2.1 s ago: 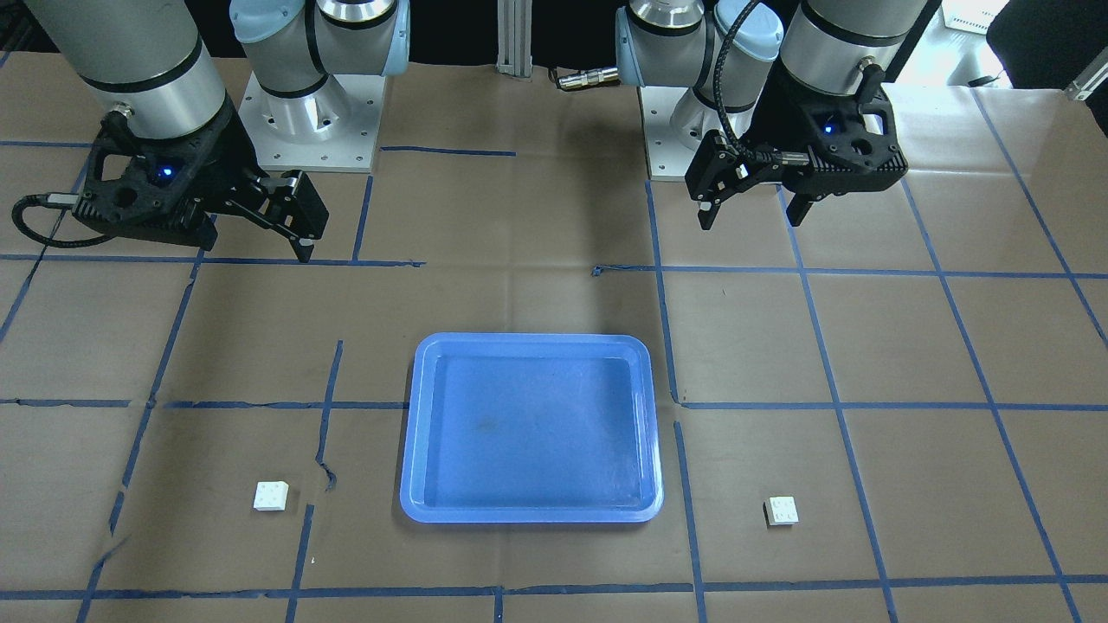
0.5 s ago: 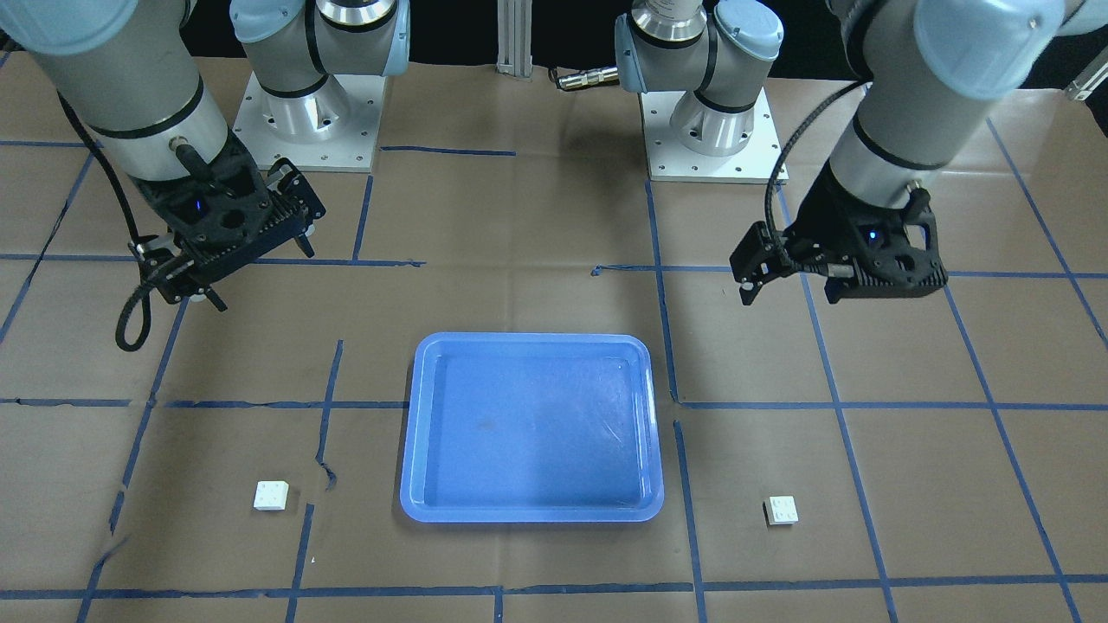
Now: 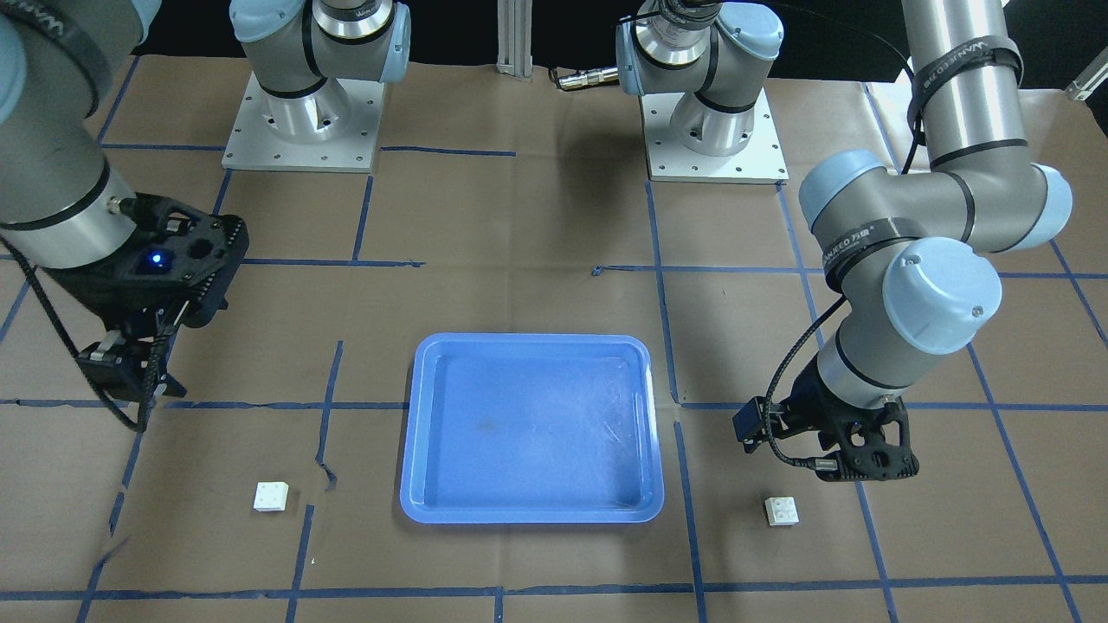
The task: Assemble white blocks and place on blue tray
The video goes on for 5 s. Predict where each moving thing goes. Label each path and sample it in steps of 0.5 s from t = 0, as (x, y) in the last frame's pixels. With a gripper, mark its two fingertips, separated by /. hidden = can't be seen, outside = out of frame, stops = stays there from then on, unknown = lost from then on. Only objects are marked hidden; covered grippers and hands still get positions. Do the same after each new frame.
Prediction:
small white block: (270, 495) (270, 495) (270, 495) (270, 495) (270, 495) (270, 495) (270, 495) (260, 491) (248, 486) (238, 478) (262, 429)
small white block: (781, 510) (781, 510) (781, 510) (782, 511) (771, 509) (702, 485) (591, 431) (562, 416) (551, 410) (542, 405) (542, 405)
robot's left gripper: (820, 435)/(749, 438) (810, 474)/(747, 475) (807, 495)/(747, 496) (798, 510)/(757, 510) (788, 511)/(763, 509) (697, 489)/(672, 479) (595, 442)/(579, 423) (551, 421)/(547, 399) (544, 420)/(543, 397) (544, 425)/(543, 394) (549, 428)/(547, 369)
robot's right gripper: (224, 308)/(183, 387) (186, 361)/(158, 445) (203, 418)/(184, 501) (225, 458)/(212, 535) (262, 451)/(253, 521) (267, 453)/(257, 521) (273, 453)/(265, 516) (272, 479)/(268, 506) (259, 487)/(253, 513) (242, 465)/(234, 494) (278, 405)/(271, 431)

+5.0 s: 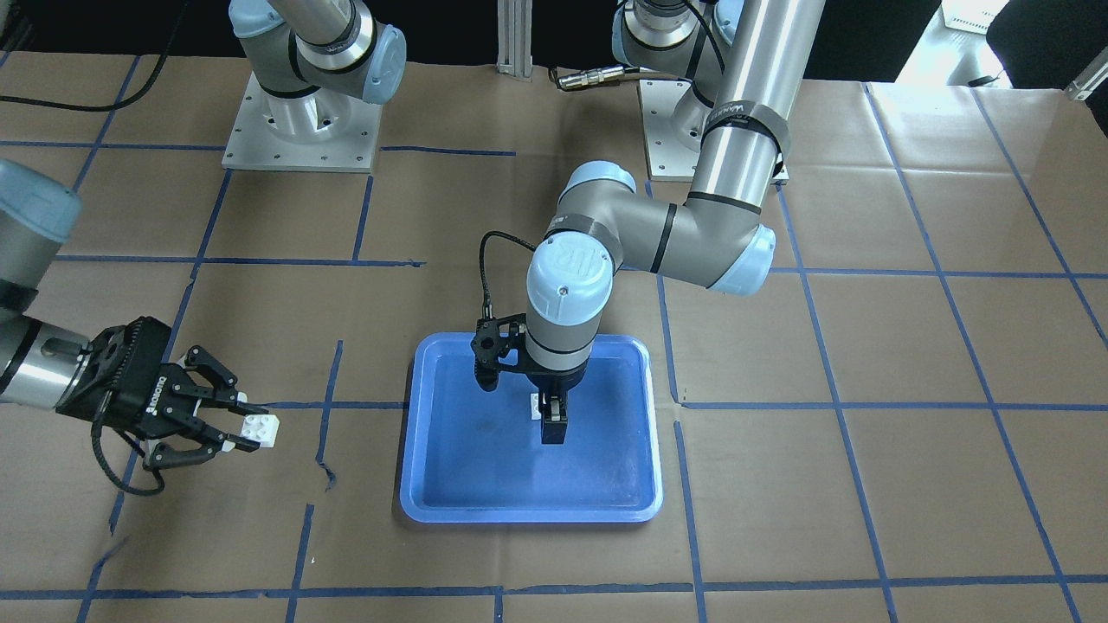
small white block: (260, 429) (345, 403) (413, 398) (470, 405) (501, 408) (512, 408) stops
robot's left gripper: (549, 429)/(547, 370) (585, 362)/(578, 297) (643, 267)/(626, 199) (721, 228)/(663, 175) (749, 203)/(665, 187) (762, 202)/(679, 201) (776, 211)/(693, 209) stops
robot's right gripper: (277, 406)/(270, 433) (350, 381)/(346, 407) (439, 384)/(436, 409) (489, 396)/(488, 418) (500, 404)/(498, 426) (514, 399)/(514, 421) stops

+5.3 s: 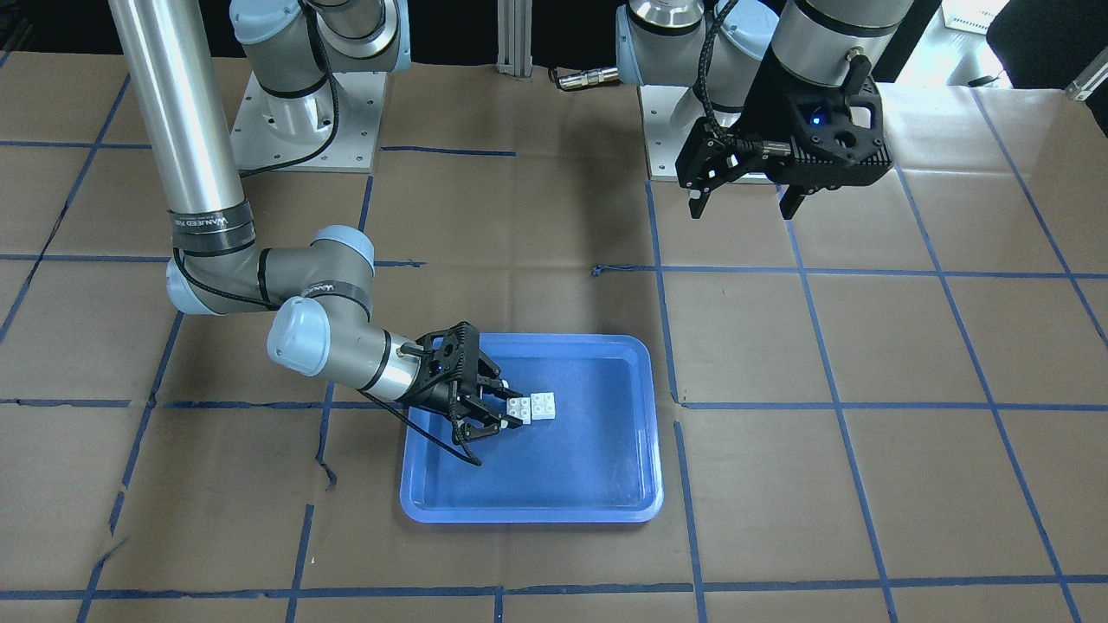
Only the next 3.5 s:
robot's right gripper: (519, 401)/(518, 423) (519, 400)/(518, 425) (521, 391)/(520, 429) (516, 398)/(502, 461) (489, 389)/(455, 453) (415, 373)/(352, 420) (346, 298)/(262, 312) (327, 235)/(237, 239)

